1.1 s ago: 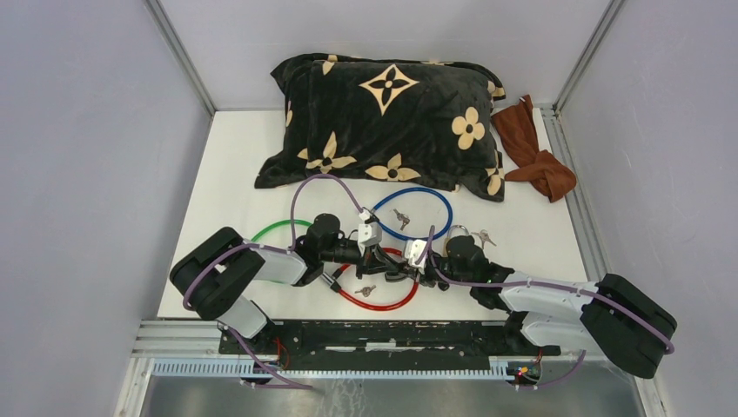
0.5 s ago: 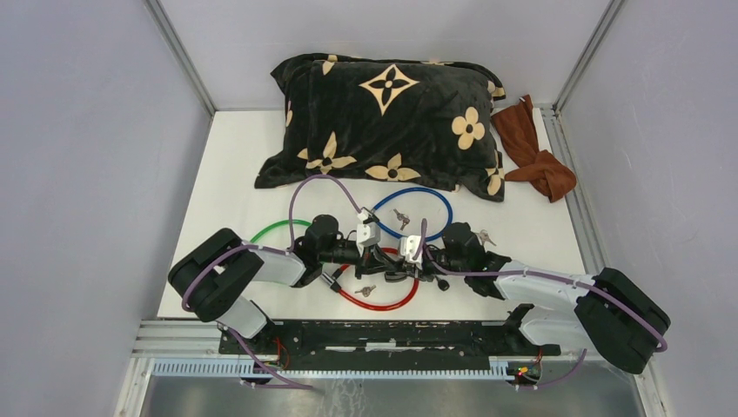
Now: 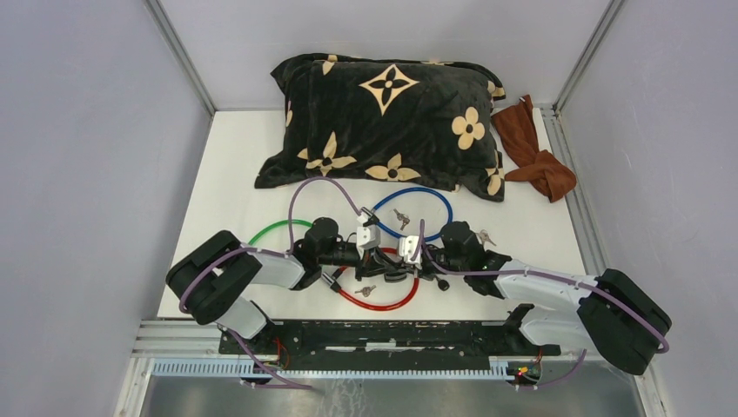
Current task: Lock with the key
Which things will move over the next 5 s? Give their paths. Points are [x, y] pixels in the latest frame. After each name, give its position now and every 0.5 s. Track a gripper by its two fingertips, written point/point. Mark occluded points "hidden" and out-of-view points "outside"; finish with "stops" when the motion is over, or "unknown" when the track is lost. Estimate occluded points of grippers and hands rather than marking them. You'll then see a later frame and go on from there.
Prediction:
black padlock: [395, 273] [394, 272] [392, 272] [392, 272] [394, 270] [394, 267] [395, 264] [398, 263] [400, 265] [399, 271] [410, 197]
robot's left gripper: [396, 266]/[396, 269] [379, 267]/[382, 278] [389, 263]/[390, 269] [390, 264]/[391, 268] [393, 266]/[393, 266] [395, 266]/[395, 266] [395, 262]/[395, 262] [397, 261]/[397, 261] [399, 262]/[399, 262] [393, 263]/[394, 273] [364, 240]/[373, 274]
robot's right gripper: [395, 267]/[396, 267] [395, 266]/[395, 266] [392, 265]/[392, 265] [393, 265]/[393, 264] [394, 263]/[394, 262] [395, 262]/[396, 262] [395, 259]/[395, 258] [398, 259]/[398, 258] [400, 260]/[400, 259] [398, 268]/[398, 268] [398, 225]/[398, 224]

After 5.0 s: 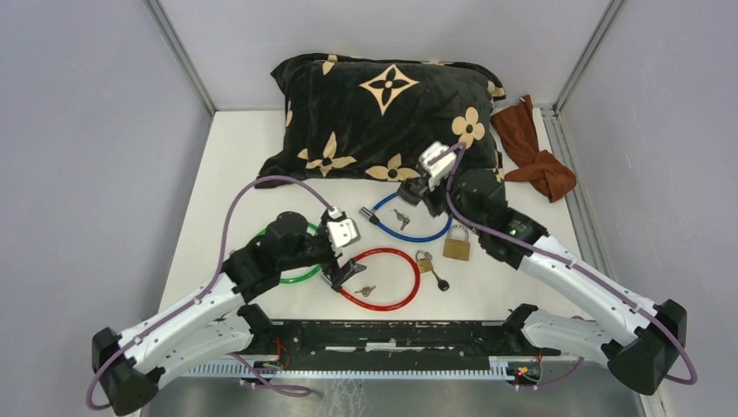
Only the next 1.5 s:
black padlock: [411, 191] [370, 215] [353, 236] [347, 234]
robot's left gripper: [353, 233]/[366, 266] [300, 222]/[329, 234] [267, 214]/[298, 211] [271, 213]/[301, 212]
robot's right gripper: [413, 186]/[413, 185] [374, 207]/[374, 206] [356, 227]/[357, 227] [340, 217]/[358, 204]

